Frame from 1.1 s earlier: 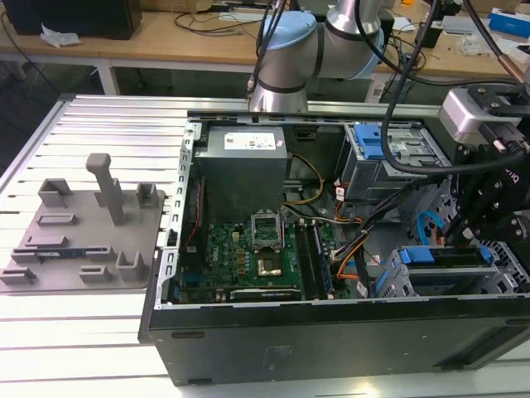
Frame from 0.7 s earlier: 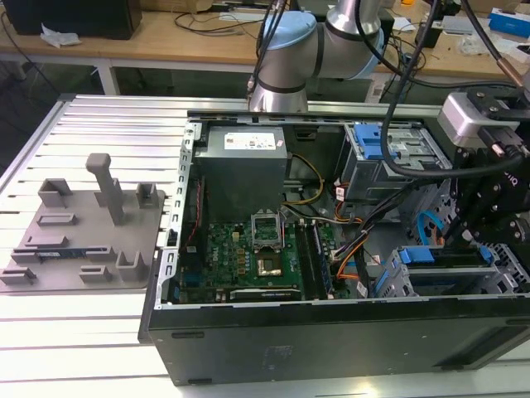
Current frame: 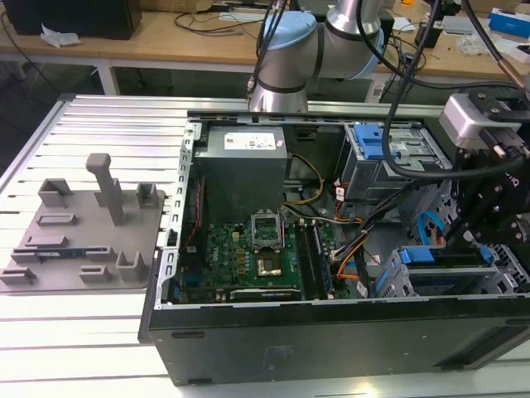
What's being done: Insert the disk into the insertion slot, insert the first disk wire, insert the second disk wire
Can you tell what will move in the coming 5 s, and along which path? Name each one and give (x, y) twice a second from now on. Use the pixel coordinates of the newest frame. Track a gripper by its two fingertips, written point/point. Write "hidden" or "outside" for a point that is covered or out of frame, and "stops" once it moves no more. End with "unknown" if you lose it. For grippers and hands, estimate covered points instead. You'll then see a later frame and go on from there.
gripper: (457, 240)/(459, 244) (457, 241)/(460, 246) (457, 242)/(459, 246) (457, 243)/(459, 247) (456, 244)/(458, 248) (455, 245)/(458, 249) (454, 247)/(456, 251) (453, 244)/(458, 254) (467, 221)/(476, 236) (483, 211)/(483, 211) (483, 211)/(483, 211)

